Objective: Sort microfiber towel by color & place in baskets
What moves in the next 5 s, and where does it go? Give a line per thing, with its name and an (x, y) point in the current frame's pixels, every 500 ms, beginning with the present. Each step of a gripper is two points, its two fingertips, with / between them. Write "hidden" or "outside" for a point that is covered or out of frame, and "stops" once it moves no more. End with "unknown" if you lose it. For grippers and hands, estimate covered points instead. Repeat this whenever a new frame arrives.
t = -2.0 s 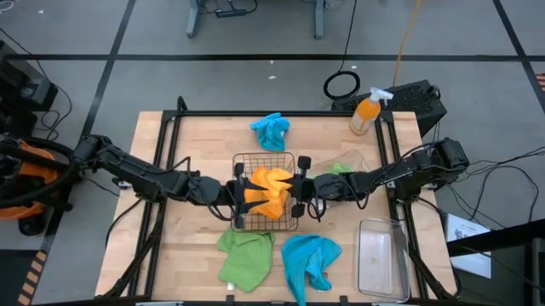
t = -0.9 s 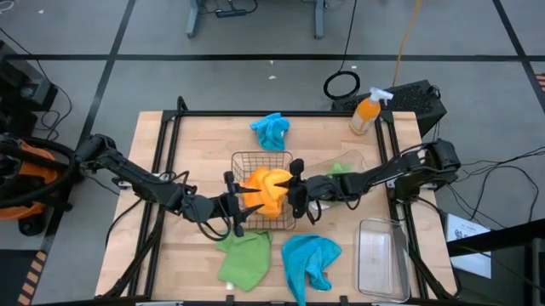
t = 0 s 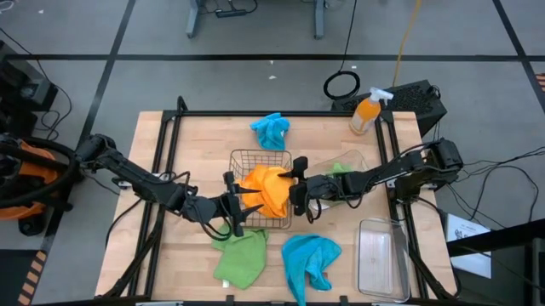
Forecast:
robot's left gripper: (261, 191)/(263, 205) (268, 192)/(270, 205) (281, 188)/(282, 200) (272, 177)/(273, 185) (268, 174)/(269, 180) (273, 186)/(273, 192) (272, 189)/(272, 190) (265, 178)/(265, 181) (255, 131)/(258, 136) (250, 121)/(253, 126) (254, 126)/(258, 135)
robot's right gripper: (277, 188)/(277, 175) (285, 191)/(285, 175) (294, 185)/(294, 169) (302, 186)/(303, 170) (304, 193)/(305, 177) (305, 200)/(304, 183) stops

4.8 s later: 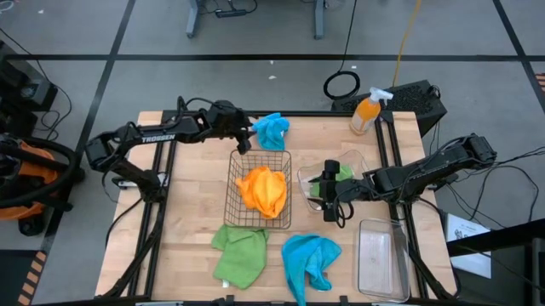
green towel: (241, 256) (241, 256) (241, 256) (241, 256) (241, 256) (241, 256) (241, 256) (244, 260) (248, 265) (257, 258) (270, 237)
robot's left gripper: (253, 125)/(256, 132) (255, 127)/(259, 136) (254, 117)/(260, 125) (248, 133)/(252, 142) (236, 187)/(237, 198) (235, 248)/(234, 260) (238, 246)/(239, 258) (243, 255)/(244, 261) (243, 262)/(243, 263) (245, 263)/(245, 263) (262, 252)/(262, 253)
robot's right gripper: (307, 198)/(308, 183) (308, 198)/(308, 183) (307, 197)/(308, 182) (309, 197)/(310, 182) (310, 197)/(311, 182) (309, 197)/(310, 182) (307, 197)/(308, 182) (307, 197)/(308, 181) (308, 202)/(309, 187) (308, 218)/(307, 201) (310, 230)/(308, 211)

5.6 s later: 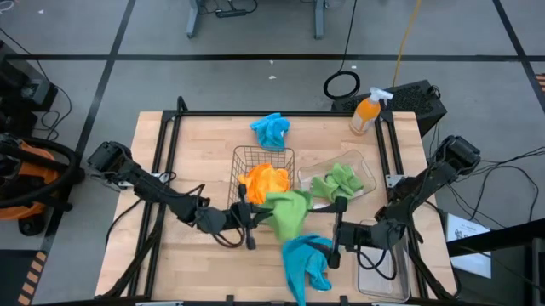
green towel: (287, 212) (291, 198) (290, 198) (289, 198) (302, 190) (322, 178) (329, 178) stops
robot's left gripper: (276, 211)/(276, 211) (281, 198)/(281, 199) (284, 201)/(284, 202) (285, 203)/(285, 204) (283, 200)/(284, 208) (281, 197)/(283, 209) (281, 201)/(283, 213) stops
robot's right gripper: (304, 241)/(308, 211) (297, 215)/(308, 189) (288, 213)/(296, 187) (289, 204)/(292, 197) (305, 194)/(305, 192) (329, 175)/(329, 174) (337, 173)/(338, 173) (337, 177)/(337, 176) (336, 181)/(337, 180) (337, 187)/(342, 178) (345, 188)/(351, 178)

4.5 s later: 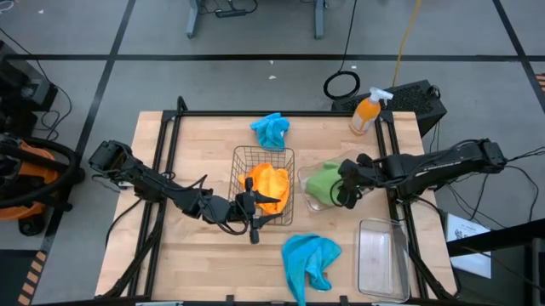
robot's right gripper: (337, 187)/(342, 178) (345, 188)/(351, 178) (346, 188)/(353, 177) (344, 189)/(352, 177) (343, 186)/(344, 183) (337, 188)/(337, 188) (337, 185)/(340, 180) (332, 207)/(336, 194) (323, 247)/(323, 231) (319, 261)/(318, 245) (316, 261)/(315, 248)

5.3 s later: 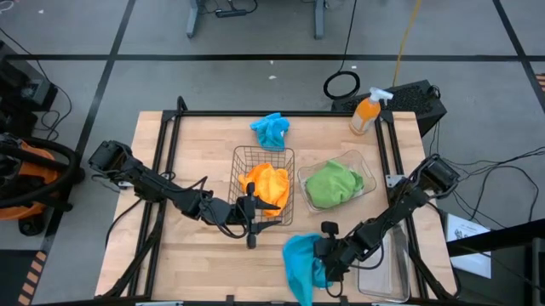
large blue towel: (307, 265) (307, 267) (304, 257) (305, 251) (307, 246) (308, 241) (310, 227) (313, 224) (333, 232) (366, 246) (380, 255)
robot's left gripper: (281, 209)/(281, 221) (281, 211)/(281, 224) (277, 235)/(275, 248) (292, 237)/(289, 259) (309, 230)/(308, 254) (306, 233)/(306, 235) (308, 216)/(308, 216) (310, 218)/(310, 218) (304, 224)/(305, 239) (297, 223)/(299, 244) (297, 222)/(300, 243)
robot's right gripper: (317, 257)/(316, 253) (317, 256)/(317, 256) (313, 247)/(313, 247) (312, 243)/(312, 243) (311, 244)/(311, 244) (320, 235)/(319, 223) (322, 247)/(321, 220) (309, 226)/(312, 212) (330, 229)/(330, 229) (379, 240)/(379, 240) (389, 251)/(389, 251)

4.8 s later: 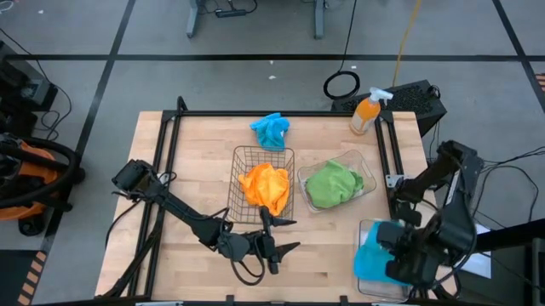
robot's left gripper: (297, 222)/(300, 243) (297, 222)/(300, 243) (297, 223)/(300, 243) (297, 223)/(300, 244) (297, 223)/(300, 244) (297, 223)/(300, 244) (297, 223)/(300, 243) (296, 215)/(300, 235) (292, 181)/(293, 201) (276, 130)/(279, 148) (256, 112)/(258, 124)
robot's right gripper: (388, 245)/(388, 244) (383, 254)/(383, 253) (373, 256)/(373, 256) (377, 248)/(377, 248) (378, 245)/(379, 243) (385, 253)/(386, 242) (389, 255)/(390, 254) (379, 258)/(379, 258) (383, 266)/(383, 264) (369, 237)/(369, 235) (350, 224)/(350, 224)

